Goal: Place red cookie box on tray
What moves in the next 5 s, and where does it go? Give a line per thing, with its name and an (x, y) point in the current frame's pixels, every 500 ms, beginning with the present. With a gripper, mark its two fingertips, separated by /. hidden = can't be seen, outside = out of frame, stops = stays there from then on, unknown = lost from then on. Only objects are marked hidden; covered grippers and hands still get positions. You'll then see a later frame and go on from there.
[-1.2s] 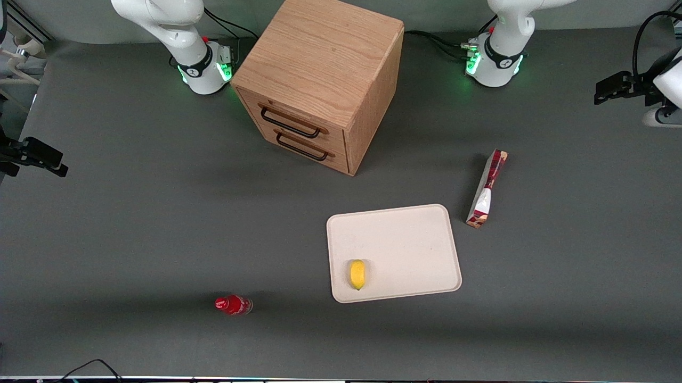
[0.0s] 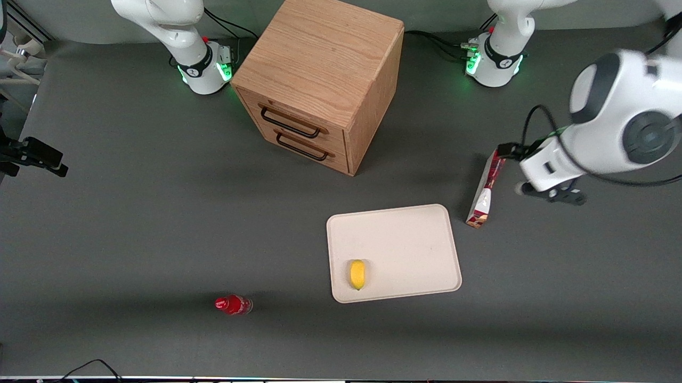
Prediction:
red cookie box: (486, 188) (486, 188) (486, 188) (490, 191) (503, 198) (515, 204) (487, 218) (452, 235) (444, 242) stops
right gripper: (499, 147)/(498, 155) (471, 167)/(470, 174) (470, 171)/(468, 178) (475, 174)/(474, 182) (488, 184)/(488, 192) (501, 193)/(503, 202) (473, 210)/(475, 219) (438, 229)/(439, 237) (438, 234)/(439, 242) (450, 233)/(451, 242) (515, 192)/(516, 201)

